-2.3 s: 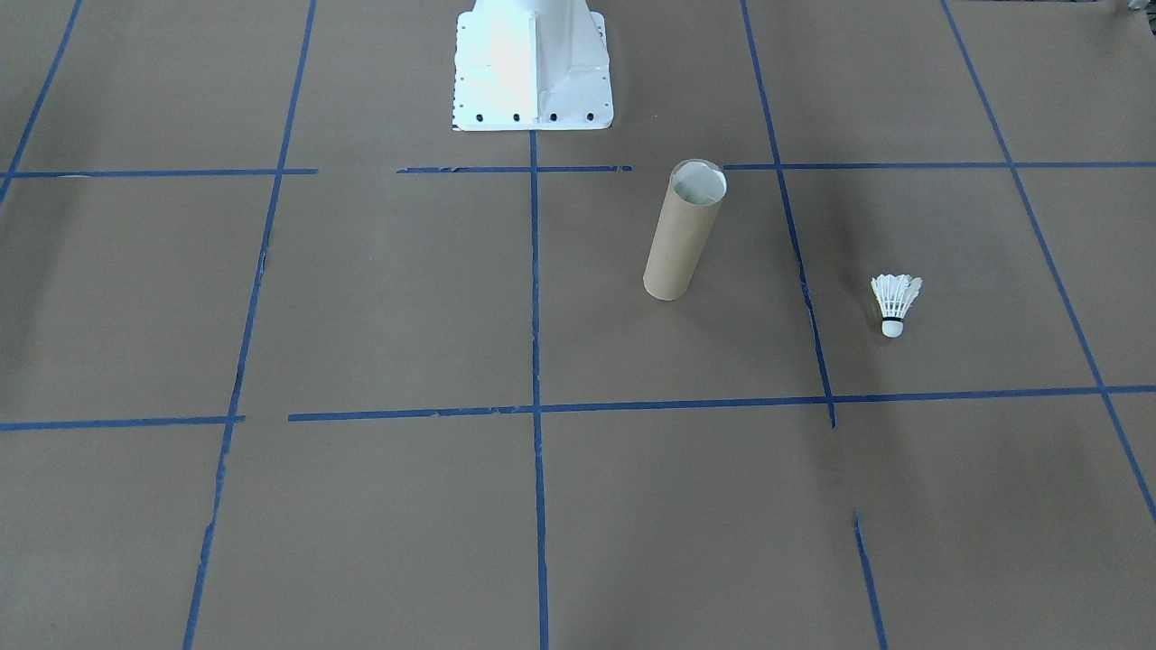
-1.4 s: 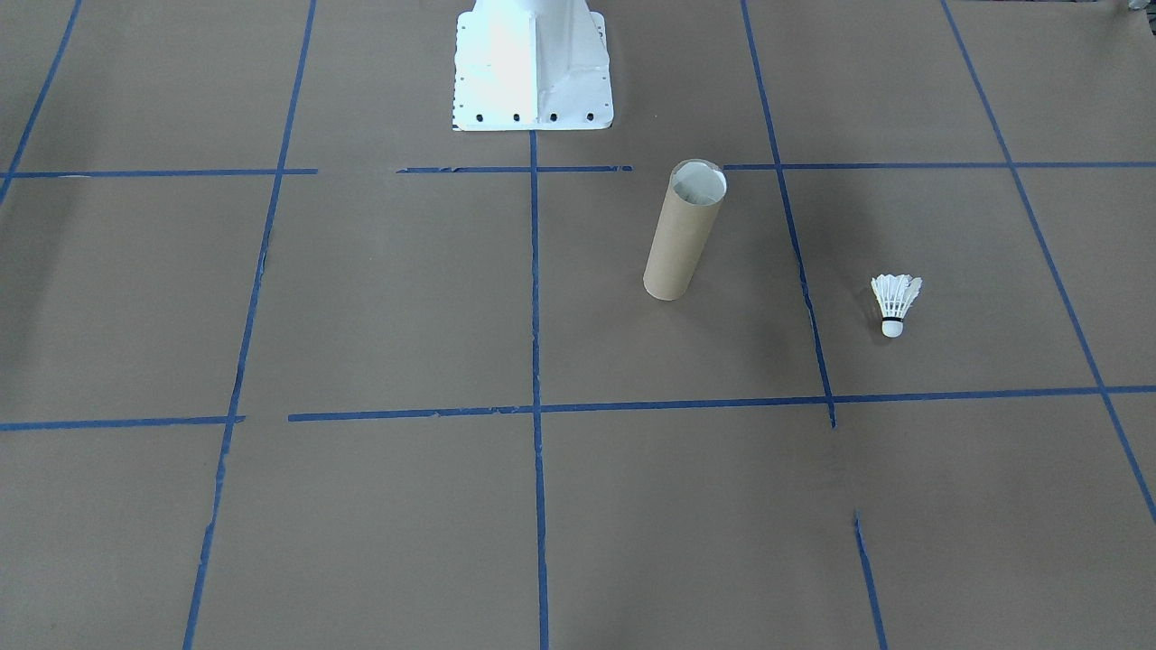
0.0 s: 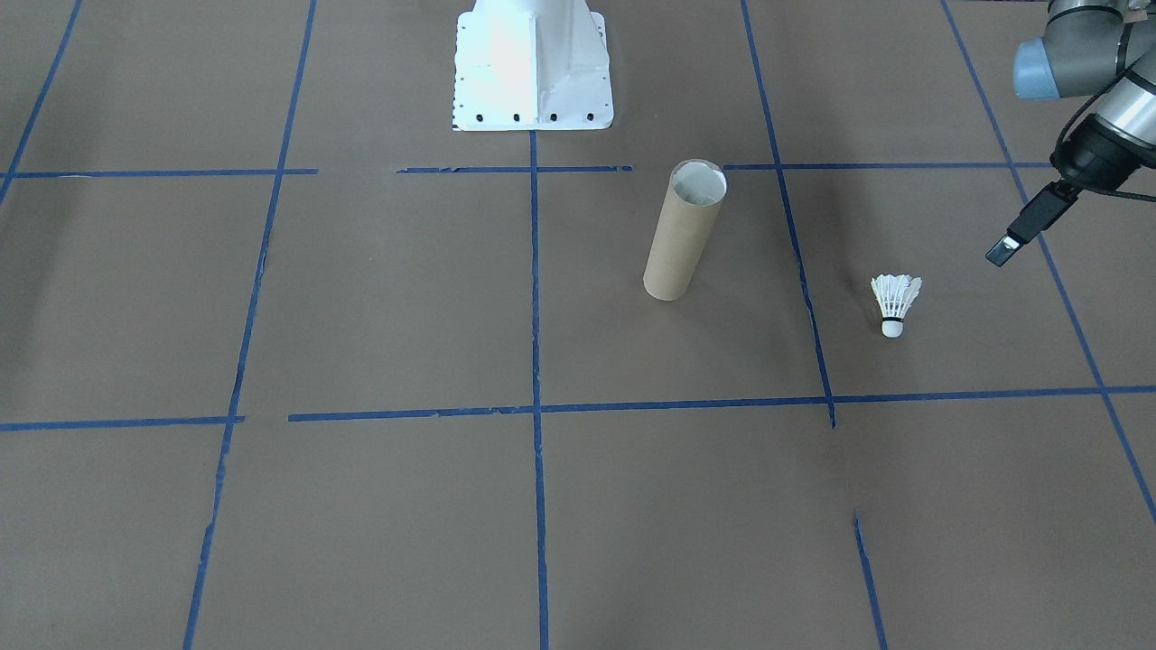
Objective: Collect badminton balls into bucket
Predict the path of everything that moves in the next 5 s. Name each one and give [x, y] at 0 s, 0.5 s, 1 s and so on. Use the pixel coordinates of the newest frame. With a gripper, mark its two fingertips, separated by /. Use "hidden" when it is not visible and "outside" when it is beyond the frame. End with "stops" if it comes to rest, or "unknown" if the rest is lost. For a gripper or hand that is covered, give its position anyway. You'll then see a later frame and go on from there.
white shuttlecock: [894, 302] [894, 302] [894, 302] [894, 302] [894, 302] [897, 302] [910, 284] [927, 260] [946, 223] [944, 190] [883, 173]
black two-finger gripper: [993, 264]/[1001, 249] [952, 273]/[954, 251] [913, 283]/[912, 254] [907, 300]/[909, 269] [900, 316]/[905, 284] [899, 309]/[903, 296] [907, 290]/[911, 282] [916, 264]/[922, 257] [927, 219]/[935, 213] [919, 181]/[928, 176] [856, 163]/[866, 160]

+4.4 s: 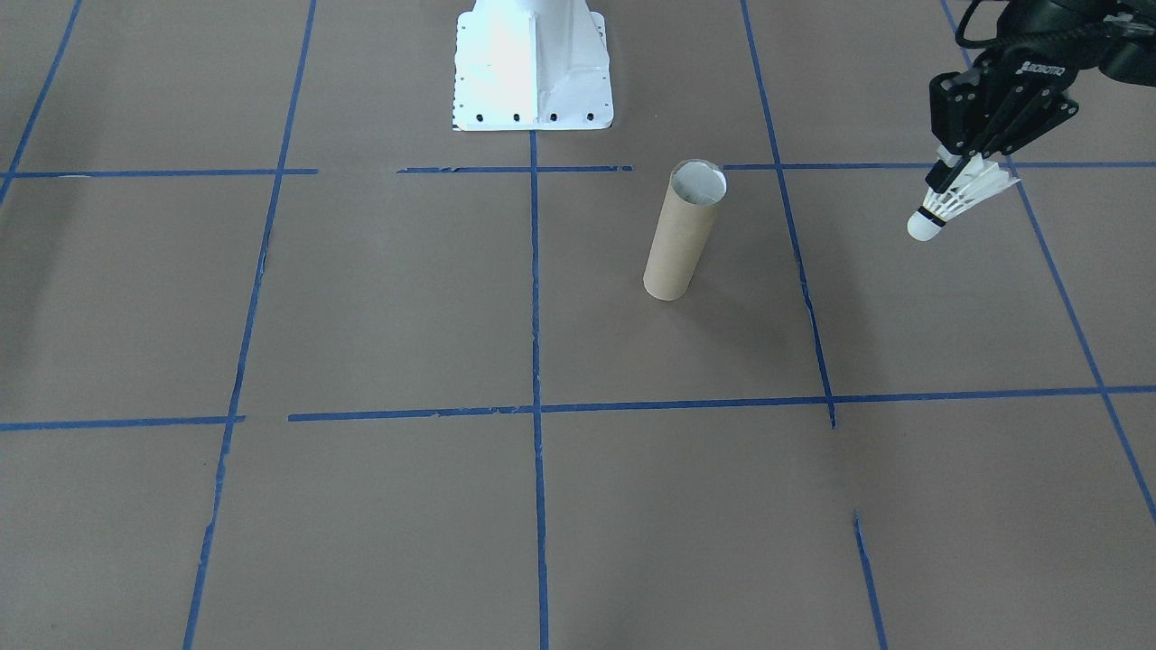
white shuttlecock: [961, 195] [899, 178] [837, 162] [768, 151] [741, 153] [728, 161] [724, 163] [724, 160] [720, 156] [712, 165] [703, 177]
black two-finger gripper: [936, 186]/[945, 181] [873, 168]/[883, 164] [810, 151]/[821, 149] [741, 143]/[752, 143] [715, 147]/[725, 147] [704, 155]/[713, 155] [702, 158]/[711, 158] [702, 155]/[711, 155] [698, 151]/[707, 151] [706, 155]/[744, 166] [717, 161]/[791, 185]

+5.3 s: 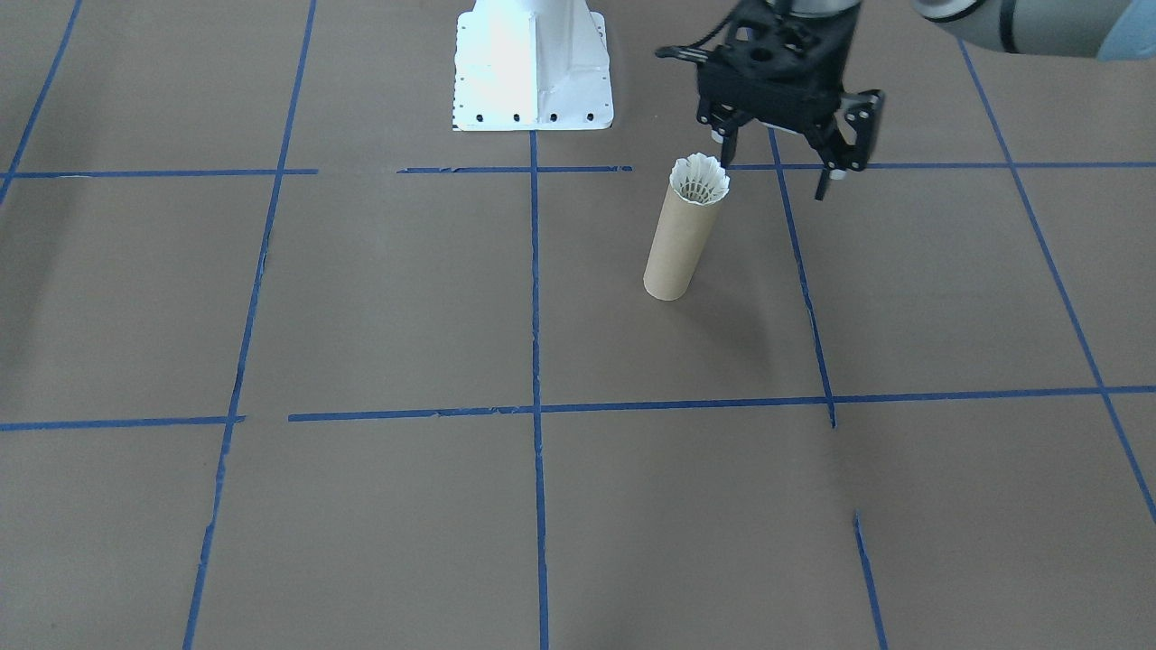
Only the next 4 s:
black two-finger gripper: [724, 164]/[820, 197] [876, 203]/[939, 217] [1028, 241]/[1058, 237] [1138, 269]/[1145, 251] outside outside outside outside outside

